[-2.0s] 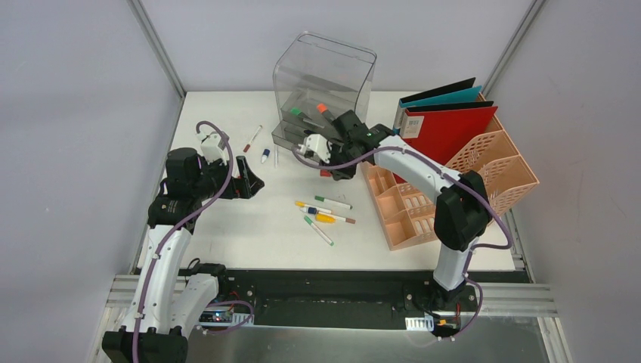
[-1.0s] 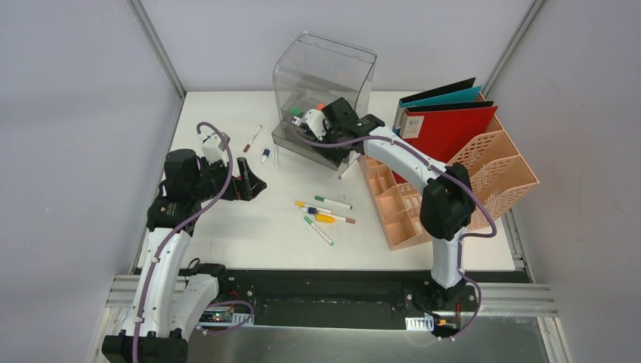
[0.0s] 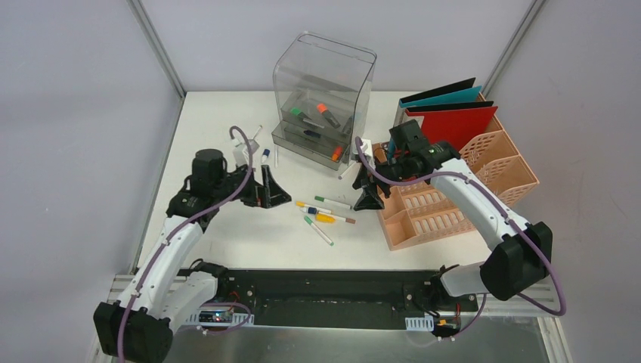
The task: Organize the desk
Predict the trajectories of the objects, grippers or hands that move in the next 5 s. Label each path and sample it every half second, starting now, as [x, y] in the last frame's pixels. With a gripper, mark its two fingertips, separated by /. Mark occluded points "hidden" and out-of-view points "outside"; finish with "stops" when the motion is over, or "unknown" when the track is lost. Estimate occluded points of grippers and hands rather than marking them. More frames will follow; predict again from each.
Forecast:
blue and white bottle: [309, 211] hidden hidden hidden hidden hidden hidden hidden [297, 160] [310, 149] [328, 147]
robot's left gripper: [274, 193]/[291, 196] [296, 213]/[312, 221] [308, 203]/[315, 210] [310, 203]/[316, 211] [311, 205]/[314, 210] [307, 210]/[312, 215] [307, 210]/[310, 213] [301, 197]/[304, 199] [301, 160]/[304, 160] [301, 133]/[304, 130] [296, 135]/[304, 124]
robot's right gripper: [354, 208]/[353, 188] [356, 213]/[353, 193] [358, 214]/[354, 195] [358, 216]/[354, 197] stops

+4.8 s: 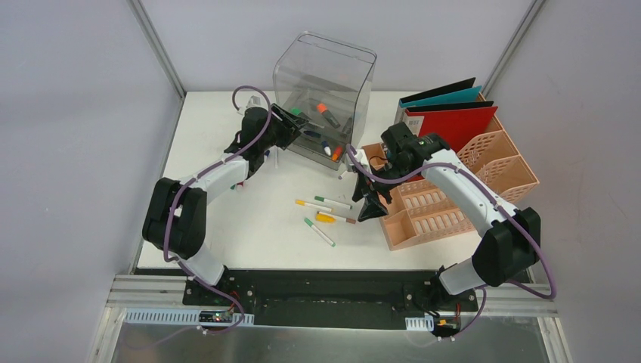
robot's left gripper: [299, 131]/[306, 120] [291, 144]/[303, 138] [269, 155]/[288, 162] [239, 169]/[262, 177] stops
robot's right gripper: [358, 219]/[353, 201] [353, 221]/[348, 203] [341, 234]/[337, 215] [332, 236]/[329, 217] [326, 236]/[324, 219] [325, 229]/[324, 216] [324, 227]/[324, 217] [324, 221]/[324, 217] [323, 217]/[323, 212] [330, 177]/[331, 172] [327, 145]/[329, 140]

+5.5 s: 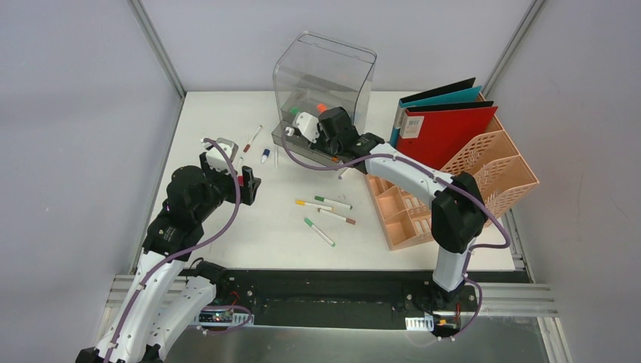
robot's left gripper: [235, 169]/[260, 178] [235, 169]/[260, 178] [235, 169]/[260, 178] [245, 174]/[267, 183] [239, 184]/[255, 183] [234, 178]/[249, 175] [236, 181]/[247, 180] [238, 182]/[249, 180] [240, 185]/[249, 183] [241, 185]/[252, 183] [249, 186]/[254, 186]
robot's right gripper: [327, 142]/[330, 137] [322, 157]/[334, 136] [320, 176]/[330, 153] [340, 202]/[343, 176] [342, 209]/[341, 183] [343, 210]/[341, 184] stops

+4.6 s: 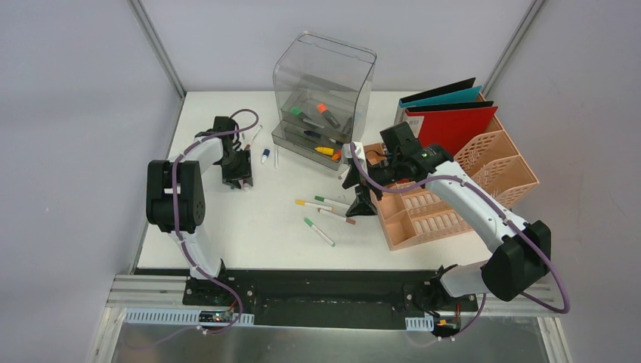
red and white bottle: [241, 183] [248, 182] [264, 173] [282, 154] [299, 137] [309, 128] [315, 139] [316, 141] stops
robot's left gripper: [241, 185]/[252, 183] [251, 187]/[254, 186] [263, 180]/[266, 179] [285, 167]/[287, 166] [305, 141]/[306, 139] [315, 134]/[317, 132] [313, 140]/[319, 135] [301, 135]/[312, 129] [252, 142]/[278, 139] [250, 153]/[274, 148] [254, 157]/[271, 153]

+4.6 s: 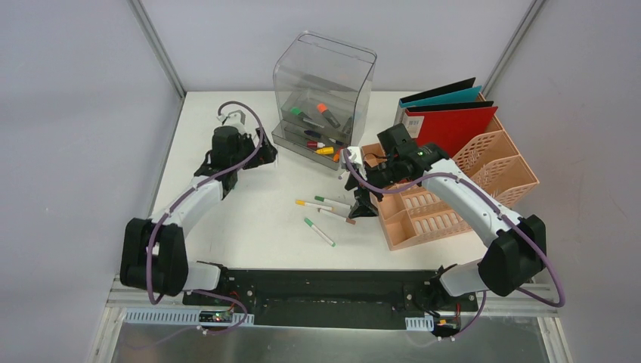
blue and white bottle: hidden hidden hidden [264, 156] hidden hidden [265, 169] [273, 169] [285, 159] [297, 141] [302, 133]
robot's left gripper: [251, 155]/[276, 149] [255, 157]/[269, 153] [258, 156]/[269, 152] [260, 160]/[269, 157] [260, 159]/[269, 156] [261, 159]/[264, 158] [261, 175]/[264, 174] [277, 180]/[279, 179] [289, 166]/[291, 165] [299, 144]/[301, 143] [302, 137]/[306, 132]

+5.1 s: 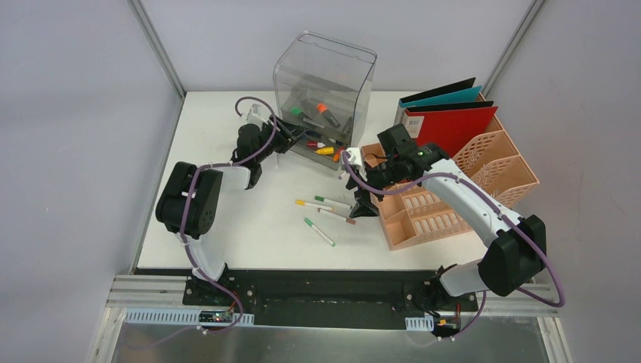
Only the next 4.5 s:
blue and white bottle: [303, 131] hidden [290, 134] [290, 134] [290, 134] [290, 134] [291, 134] [294, 129] hidden hidden
clear plastic drawer: [312, 140] [312, 140] [312, 140] [312, 140] [312, 140] [312, 140] [313, 139] [317, 131] [318, 129] [319, 126]
robot's left gripper: [301, 134]/[306, 127] [295, 131]/[303, 126] [268, 147]/[283, 143] [256, 159]/[275, 157] [273, 181]/[282, 177] [282, 184]/[282, 184] [295, 167]/[295, 167] [308, 141]/[309, 141] [311, 133]/[312, 133] [311, 136]/[313, 133]

